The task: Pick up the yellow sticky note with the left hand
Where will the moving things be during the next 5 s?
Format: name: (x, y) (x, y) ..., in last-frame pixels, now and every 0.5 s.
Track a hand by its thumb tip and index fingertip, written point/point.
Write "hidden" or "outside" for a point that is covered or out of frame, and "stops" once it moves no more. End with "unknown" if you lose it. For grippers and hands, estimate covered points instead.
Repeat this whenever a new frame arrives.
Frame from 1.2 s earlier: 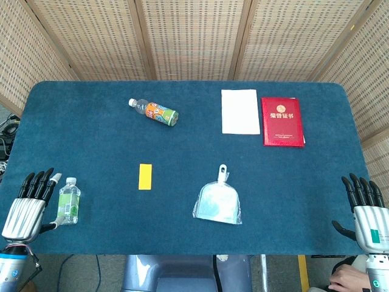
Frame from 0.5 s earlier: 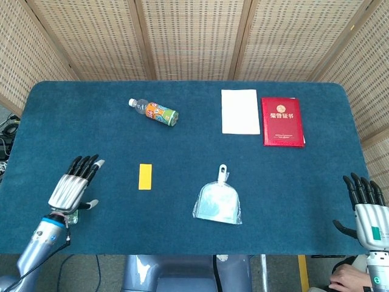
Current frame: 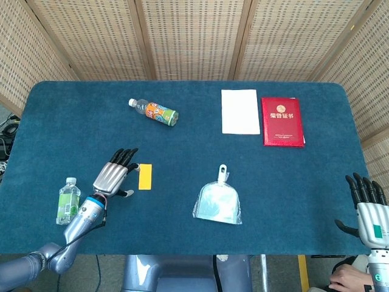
left robot hand: (133, 192)/(139, 169) (140, 191)/(144, 172) (144, 192)/(148, 173) (146, 189)/(148, 170) (144, 180)/(146, 161) (142, 188)/(145, 169) (142, 191)/(145, 175) (144, 191)/(146, 178) (144, 190)/(146, 179) (143, 187)/(145, 178) (142, 184)/(143, 179)

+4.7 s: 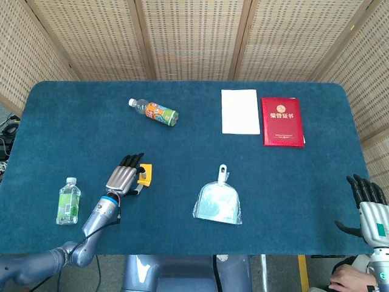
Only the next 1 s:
yellow sticky note: (145, 175) (145, 175) (145, 160)
left robot hand: (142, 184)/(145, 177) (142, 183)/(142, 180) (142, 160)/(142, 157)

